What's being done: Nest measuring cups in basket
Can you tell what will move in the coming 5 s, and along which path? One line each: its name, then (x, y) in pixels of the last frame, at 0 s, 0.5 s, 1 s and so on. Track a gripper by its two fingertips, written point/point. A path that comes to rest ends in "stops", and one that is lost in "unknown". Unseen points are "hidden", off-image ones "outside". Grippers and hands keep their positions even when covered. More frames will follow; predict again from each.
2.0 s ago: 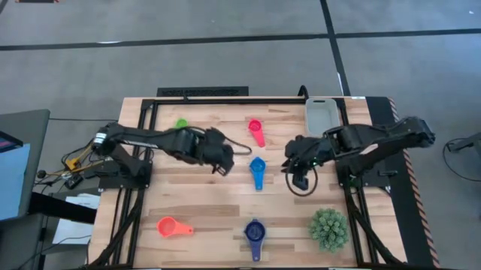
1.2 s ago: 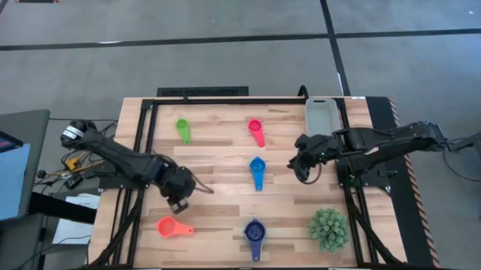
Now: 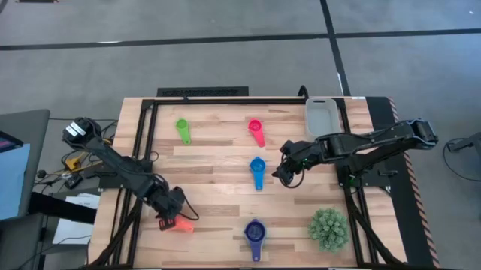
orange measuring cup: (174, 224) (181, 215) (187, 207) (187, 204) (188, 202) (188, 202) (188, 202) (188, 202) (188, 202) (193, 201) (214, 208)
robot's left gripper: (171, 213)/(172, 214) (185, 199)/(184, 200) (187, 190)/(187, 193) (191, 186)/(190, 190) (184, 183)/(184, 188) (178, 176)/(180, 180) (168, 188)/(172, 189) (171, 192)/(179, 193) (178, 186)/(184, 189) (184, 191)/(184, 191) (214, 200)/(214, 200)
robot's right gripper: (272, 175)/(277, 170) (268, 169)/(271, 165) (268, 168)/(271, 165) (267, 166)/(271, 162) stops

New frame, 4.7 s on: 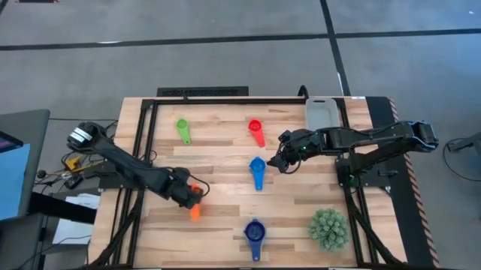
orange measuring cup: (195, 201) (228, 213) (251, 229) (255, 239) stops
light blue measuring cup: (258, 172) (258, 172) (258, 172) (258, 172) (258, 172) (258, 172) (258, 172) (258, 172) (257, 173) (256, 176) (252, 193)
robot's left gripper: (189, 193)/(189, 193) (226, 204)/(226, 204) (245, 222)/(245, 222) (248, 227)/(248, 228) (246, 227)/(249, 228) (236, 196)/(239, 198) (213, 146)/(214, 147) (243, 151)/(247, 152) (252, 157)/(257, 159) (250, 162)/(251, 163) (251, 182)/(251, 182)
robot's right gripper: (266, 164)/(271, 160) (269, 165)/(272, 161) (277, 166)/(281, 161) (280, 167)/(284, 162) (280, 167)/(284, 162) (281, 171)/(284, 166) (289, 176)/(292, 172) (287, 169)/(293, 166) (289, 172)/(295, 170) stops

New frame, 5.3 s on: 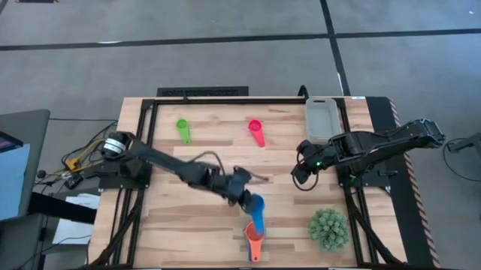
light blue measuring cup: (256, 211) (258, 228) (255, 236) stops
robot's left gripper: (254, 199)/(254, 199) (254, 215)/(254, 215) (254, 219)/(254, 220) (254, 224)/(254, 224) (251, 219)/(255, 224) (237, 207)/(240, 212) (235, 238)/(237, 243) (246, 243)/(248, 249) (247, 242)/(248, 248) (236, 226)/(238, 232) (235, 168)/(238, 173)
robot's right gripper: (291, 174)/(295, 170) (291, 177)/(295, 172) (293, 182)/(297, 178) (293, 183)/(297, 177) (293, 183)/(297, 177) (289, 203)/(292, 197) (277, 228)/(279, 222) (270, 247)/(273, 241) (263, 251)/(266, 245) (272, 233)/(275, 226) (281, 186)/(284, 179)

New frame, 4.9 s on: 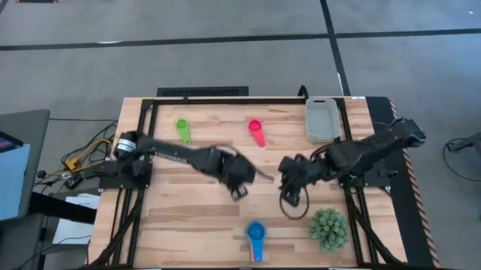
pink measuring cup: (256, 132) (256, 132) (256, 132) (256, 132) (255, 133) (249, 135) (248, 148) (248, 164) (249, 184) (252, 209) (255, 230)
robot's left gripper: (235, 176)/(237, 181) (247, 127)/(251, 129) (246, 118)/(250, 120) (249, 122)/(252, 124) (246, 125)/(248, 126) (243, 126)/(245, 127) (238, 130)/(238, 131) (239, 137)/(239, 137) (245, 182)/(245, 182) (249, 214)/(249, 214) (250, 219)/(250, 219)
robot's right gripper: (279, 191)/(282, 184) (291, 161)/(295, 157) (290, 147)/(295, 145) (290, 144)/(295, 143) (290, 144)/(295, 143) (278, 143)/(282, 142) (279, 143)/(283, 143) (283, 151)/(287, 150) (306, 164)/(309, 161) (308, 176)/(311, 172) (307, 187)/(310, 183)

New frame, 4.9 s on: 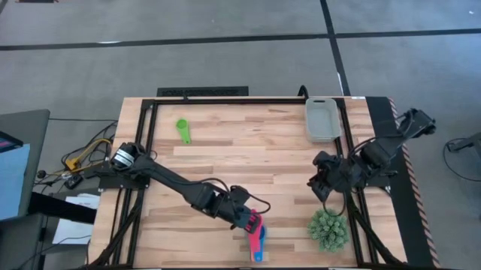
pink measuring cup: (254, 229) (258, 234) (257, 238) stops
green measuring cup: (183, 130) (183, 130) (183, 130) (183, 130) (183, 130) (183, 130) (183, 130) (183, 130) (183, 130) (183, 131) (193, 136)
robot's left gripper: (249, 217)/(250, 217) (255, 221)/(255, 221) (251, 230)/(251, 230) (249, 228)/(251, 230) (238, 203)/(242, 205) (225, 153)/(227, 155) (201, 131)/(205, 132) (175, 118)/(182, 120) (175, 118)/(180, 120) (176, 121)/(180, 123) (182, 124)/(182, 124)
robot's right gripper: (308, 185)/(310, 181) (306, 191)/(309, 187) (306, 193)/(309, 189) (306, 195)/(310, 190) (306, 195)/(310, 189) (304, 185)/(309, 179) (296, 164)/(302, 160) (288, 145)/(294, 142) (289, 140)/(295, 138) (290, 138)/(295, 136) (290, 141)/(293, 141)

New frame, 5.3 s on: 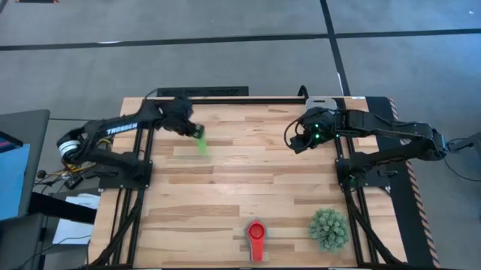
green measuring cup: (200, 140) (226, 175) (245, 205) (252, 223) (257, 238) (258, 240) (258, 241) (258, 241) (258, 241) (258, 241) (259, 235)
robot's left gripper: (195, 131)/(195, 131) (221, 165)/(221, 165) (240, 193)/(240, 193) (256, 213)/(256, 213) (253, 224)/(253, 225) (252, 225)/(254, 227) (242, 242)/(249, 247) (240, 239)/(250, 249) (242, 234)/(250, 242) (246, 232)/(253, 243) (246, 229)/(253, 239)
robot's right gripper: (289, 147)/(292, 146) (290, 164)/(293, 162) (295, 181)/(297, 178) (300, 189)/(303, 186) (304, 195)/(306, 191) (305, 199)/(308, 196) (305, 205)/(307, 201) (280, 225)/(283, 216) (269, 239)/(271, 230) (264, 234)/(268, 226) (260, 231)/(263, 224)

